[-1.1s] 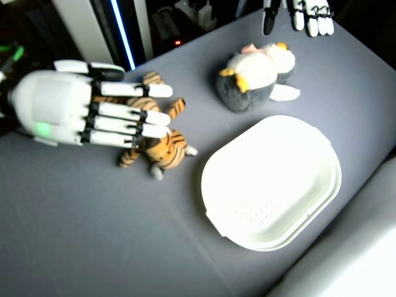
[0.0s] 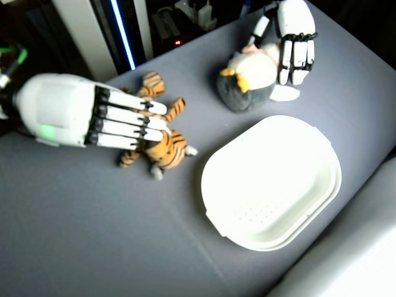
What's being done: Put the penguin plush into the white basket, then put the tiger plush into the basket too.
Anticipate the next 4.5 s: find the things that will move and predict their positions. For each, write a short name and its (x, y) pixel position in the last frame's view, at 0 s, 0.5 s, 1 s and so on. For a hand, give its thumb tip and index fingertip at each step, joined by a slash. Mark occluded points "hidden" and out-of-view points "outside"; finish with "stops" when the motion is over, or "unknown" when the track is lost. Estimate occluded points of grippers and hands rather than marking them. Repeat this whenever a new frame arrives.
grey and white penguin plush: (257, 77) (257, 62) (298, 79) (309, 109) (312, 122) stops
orange striped tiger plush: (154, 126) (154, 126) (154, 126) (154, 126) (154, 126) (156, 127) (161, 127) (185, 141) (215, 158) (245, 176)
left robot hand: (126, 94)/(166, 110) (126, 95)/(166, 111) (126, 97)/(166, 113) (125, 97)/(165, 114) (123, 86)/(164, 97) (127, 77)/(166, 82) (146, 98)/(174, 106) (172, 112)/(206, 122) (200, 124)/(244, 136) (228, 136)/(282, 150)
right robot hand: (249, 50)/(283, 84) (266, 37)/(283, 59) (301, 47)/(332, 70) (304, 74)/(347, 97) (284, 72)/(333, 81) (263, 46)/(299, 42) (251, 36)/(287, 33) (248, 35)/(284, 33) (247, 35)/(283, 36) (246, 36)/(282, 38)

